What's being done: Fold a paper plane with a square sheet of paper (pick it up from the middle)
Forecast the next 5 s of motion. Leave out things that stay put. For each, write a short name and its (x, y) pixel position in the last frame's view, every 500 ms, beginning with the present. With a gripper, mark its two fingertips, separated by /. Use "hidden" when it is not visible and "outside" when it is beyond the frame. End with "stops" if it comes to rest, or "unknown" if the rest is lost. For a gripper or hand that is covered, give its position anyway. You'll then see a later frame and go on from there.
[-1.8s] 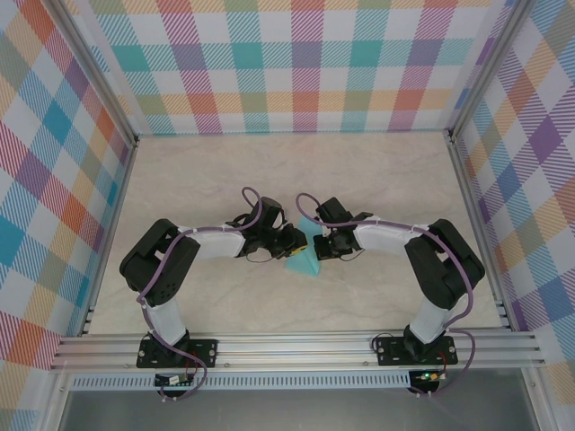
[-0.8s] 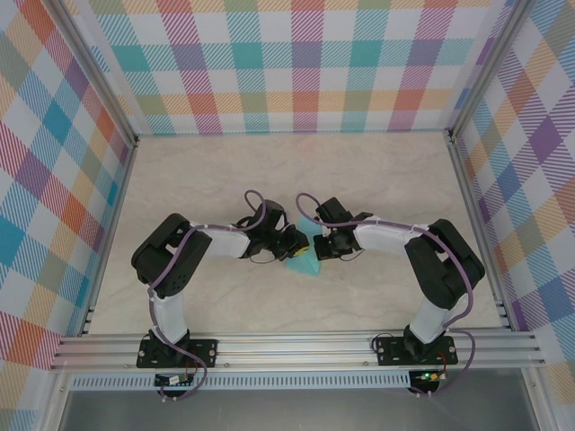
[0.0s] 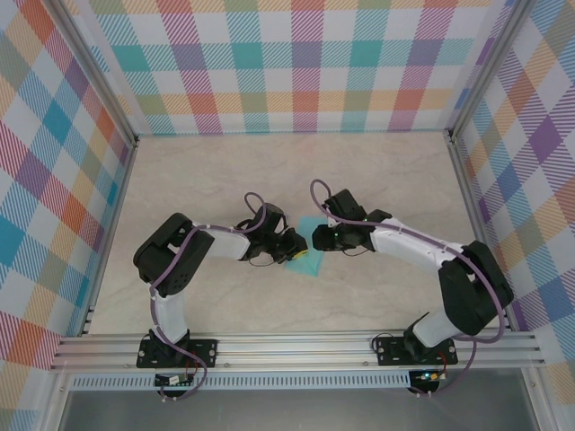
robot's right gripper: (316, 242)/(324, 242) (306, 258)/(308, 259) (306, 262)/(308, 263) (310, 265)/(313, 266) (306, 263)/(309, 263) (308, 270)/(310, 271) (306, 268)/(308, 269) (311, 273)/(314, 275) (309, 268)/(312, 270) (312, 274)/(315, 275) (313, 276)/(317, 278)

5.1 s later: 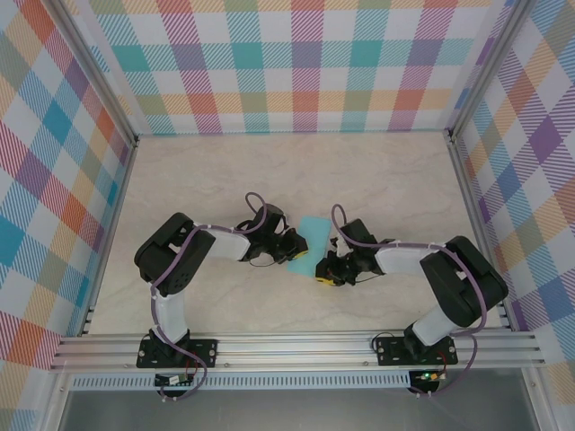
robot's left gripper: (307, 252)/(308, 251) (307, 252)/(309, 251) (307, 251)/(310, 249) (311, 254)/(315, 252) (308, 255)/(311, 254) (302, 246)/(305, 245) (298, 239)/(301, 238) (293, 234)/(296, 232) (304, 227)/(307, 225) (308, 248)/(310, 247) (307, 248)/(310, 247)
robot's right gripper: (315, 278)/(318, 280) (309, 265)/(313, 267) (312, 272)/(314, 273) (313, 272)/(314, 273) (313, 272)/(314, 273) (314, 272)/(314, 272) (313, 272)/(314, 272) (314, 272)/(314, 272) (314, 271)/(315, 272) (314, 271)/(315, 272) (307, 257)/(309, 258)

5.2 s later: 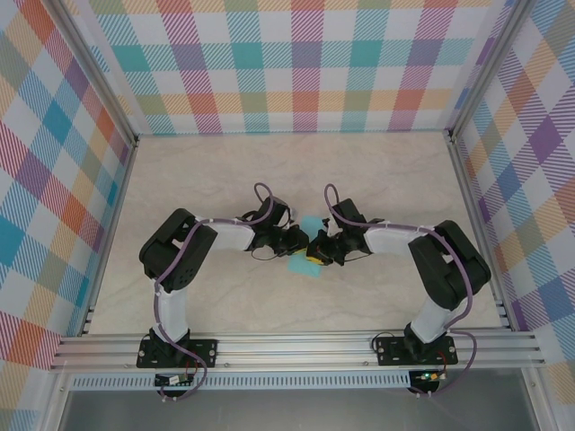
robot's right gripper: (306, 258)/(307, 259) (308, 263)/(310, 264) (307, 260)/(308, 261) (312, 271)/(314, 272) (316, 273)/(318, 274) (311, 272)/(313, 273) (314, 274)/(317, 275) (307, 272)/(310, 273) (318, 279)/(322, 280) (323, 248)/(331, 255) (316, 247)/(324, 253)

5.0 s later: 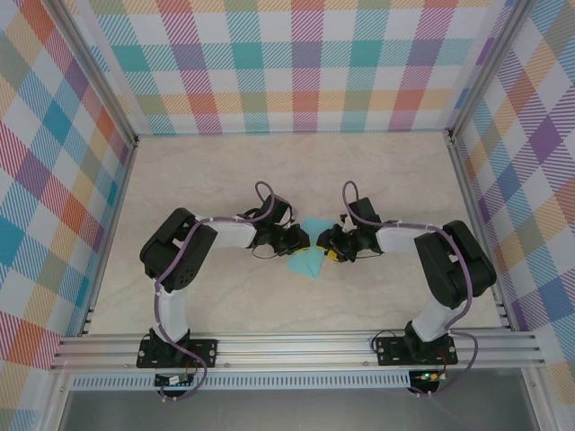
light blue paper sheet: (311, 246) (311, 245) (310, 245) (321, 229) (334, 230) (321, 242) (303, 244) stops
robot's left gripper: (306, 248)/(309, 246) (305, 244)/(310, 242) (288, 233)/(295, 230) (275, 236)/(282, 232) (251, 235)/(258, 231) (217, 240)/(227, 234) (228, 250)/(239, 245) (238, 253)/(249, 248) (239, 254)/(250, 248) (240, 255)/(251, 249) (249, 250)/(260, 244)
robot's right gripper: (316, 247)/(323, 253) (315, 248)/(321, 252) (313, 248)/(318, 252) (316, 241)/(317, 242) (339, 229)/(340, 229) (306, 244)/(310, 244) (279, 244)/(294, 245) (277, 217)/(291, 222) (266, 211)/(280, 215) (294, 247)/(301, 249) (297, 258)/(303, 260)

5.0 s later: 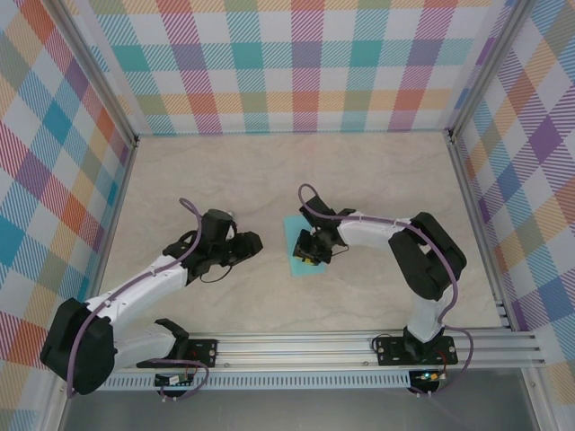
robot's left gripper: (249, 250)/(260, 244) (262, 246)/(270, 242) (276, 239)/(281, 236) (280, 239)/(284, 237) (280, 242)/(283, 241) (286, 233)/(289, 232) (288, 238)/(291, 237) (288, 238)/(290, 237) (288, 238)/(290, 237) (286, 238)/(291, 236) (284, 251)/(299, 254)
robot's right gripper: (297, 257)/(302, 260) (290, 255)/(296, 260) (308, 250)/(318, 256) (307, 253)/(317, 260) (305, 254)/(316, 261) (308, 256)/(319, 263) (306, 258)/(318, 265) (305, 257)/(316, 265) (302, 252)/(311, 259) (304, 246)/(308, 249) (304, 244)/(306, 246)

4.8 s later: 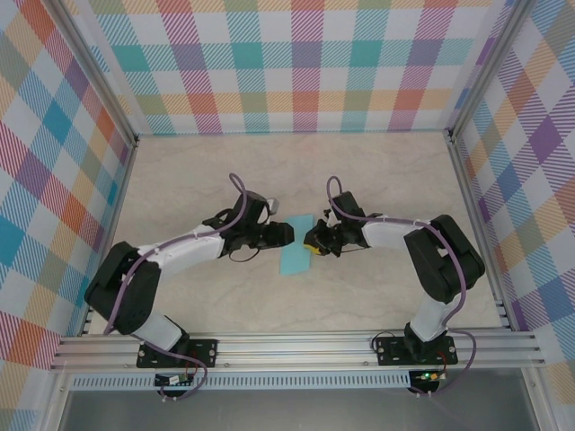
robot's left gripper: (281, 239)/(293, 237) (291, 267)/(308, 276) (295, 265)/(306, 274) (298, 263)/(298, 263) (294, 266)/(294, 266) (292, 262)/(292, 262) (287, 260)/(287, 260) (287, 252)/(287, 252) stops
robot's right gripper: (304, 245)/(306, 247) (304, 245)/(306, 247) (304, 245)/(306, 248) (305, 246)/(309, 250) (311, 230)/(316, 234) (300, 229)/(303, 231) (302, 234)/(306, 235) stops

